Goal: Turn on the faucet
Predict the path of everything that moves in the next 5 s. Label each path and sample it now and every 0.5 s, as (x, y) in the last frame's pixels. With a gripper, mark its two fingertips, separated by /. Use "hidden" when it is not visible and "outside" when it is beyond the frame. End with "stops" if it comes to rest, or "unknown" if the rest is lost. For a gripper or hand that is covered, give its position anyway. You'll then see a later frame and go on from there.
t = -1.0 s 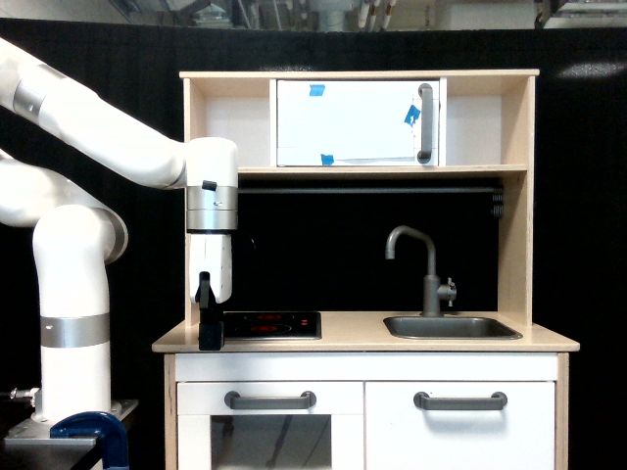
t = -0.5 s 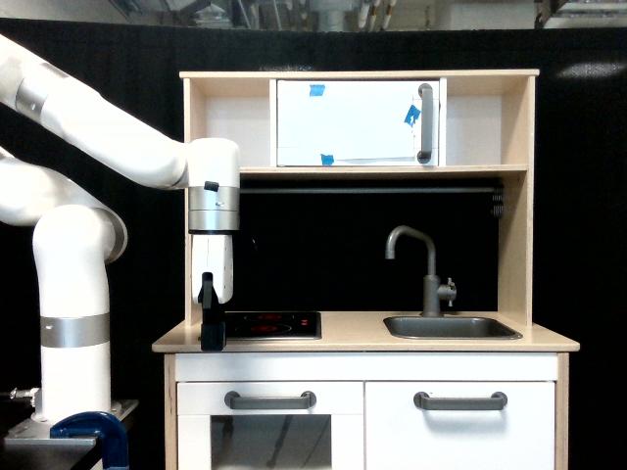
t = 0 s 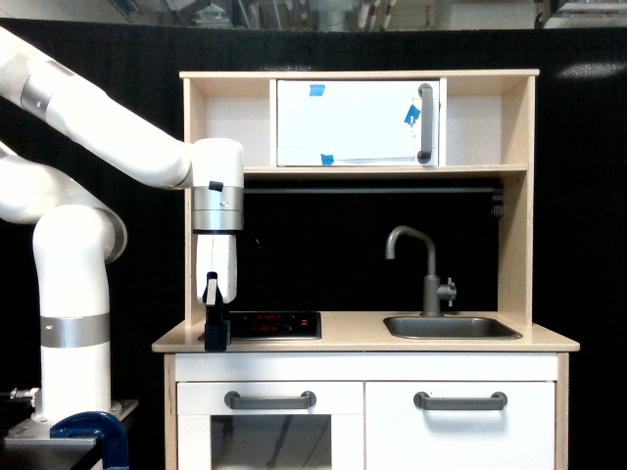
gripper: (219, 339)/(212, 347) (225, 329)/(221, 339) (238, 320)/(256, 332) (262, 311)/(307, 322) (276, 299)/(328, 306) (275, 292)/(326, 295) (275, 284)/(326, 286) (276, 273)/(327, 274) (282, 255)/(331, 256) (297, 220)/(343, 221) (307, 223)/(351, 223)

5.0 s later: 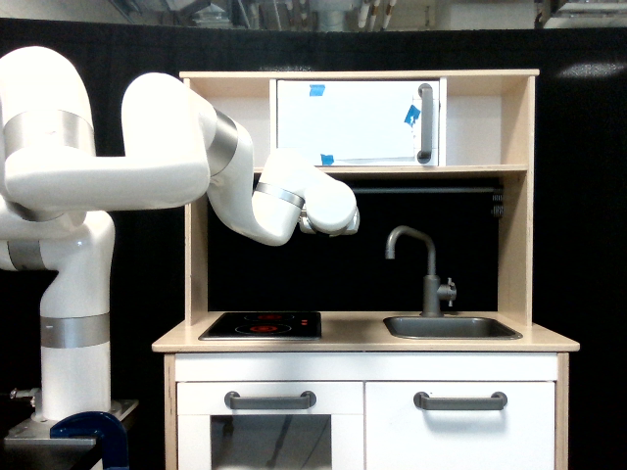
gray toy faucet: (422, 270) (422, 270) (422, 270) (423, 270) (426, 270) (429, 271) (433, 271) (436, 271) (438, 271) stops
gripper: (307, 223)/(351, 223) (320, 233)/(363, 234) (330, 237)/(371, 238) (337, 240)/(377, 241) (345, 241)/(386, 242) (358, 244)/(399, 245) (371, 246)/(413, 247) (388, 247)/(433, 248) (399, 242)/(445, 243) (409, 241)/(454, 242) (414, 242)/(460, 243)

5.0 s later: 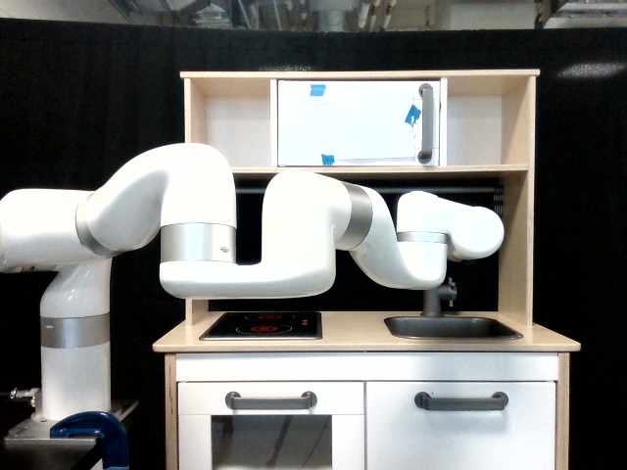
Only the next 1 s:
gripper: (414, 242)/(460, 243) (404, 239)/(450, 239) (383, 236)/(431, 236)

